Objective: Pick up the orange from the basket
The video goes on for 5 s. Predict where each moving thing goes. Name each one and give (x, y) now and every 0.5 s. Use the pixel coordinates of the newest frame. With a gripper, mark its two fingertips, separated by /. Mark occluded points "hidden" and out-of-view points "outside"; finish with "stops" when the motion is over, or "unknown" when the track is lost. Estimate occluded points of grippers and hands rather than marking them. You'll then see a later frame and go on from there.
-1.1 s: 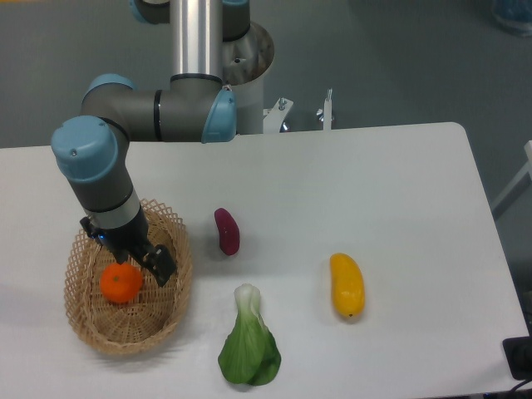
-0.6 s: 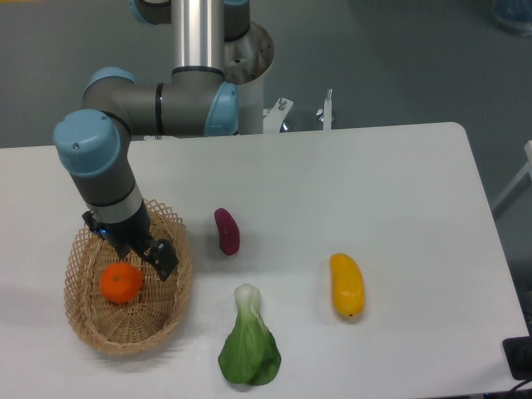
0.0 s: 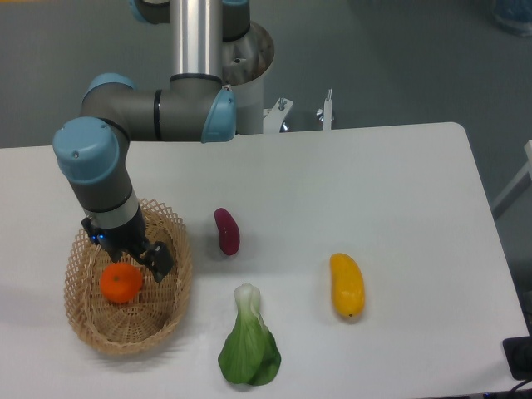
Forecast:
orange: (121, 283) (121, 283) (121, 283) (120, 283) (118, 284) (117, 285) (156, 278) (216, 266) (285, 242) (338, 215) (349, 209)
gripper: (160, 277)/(120, 260) (147, 282)/(109, 263) (136, 288)/(98, 270) (135, 291)/(98, 273) (133, 292)/(103, 277) (129, 292)/(106, 280) (143, 294)/(120, 280) (213, 282)/(187, 267) (307, 251)/(279, 236) (360, 220)/(332, 204) (362, 220)/(335, 204)

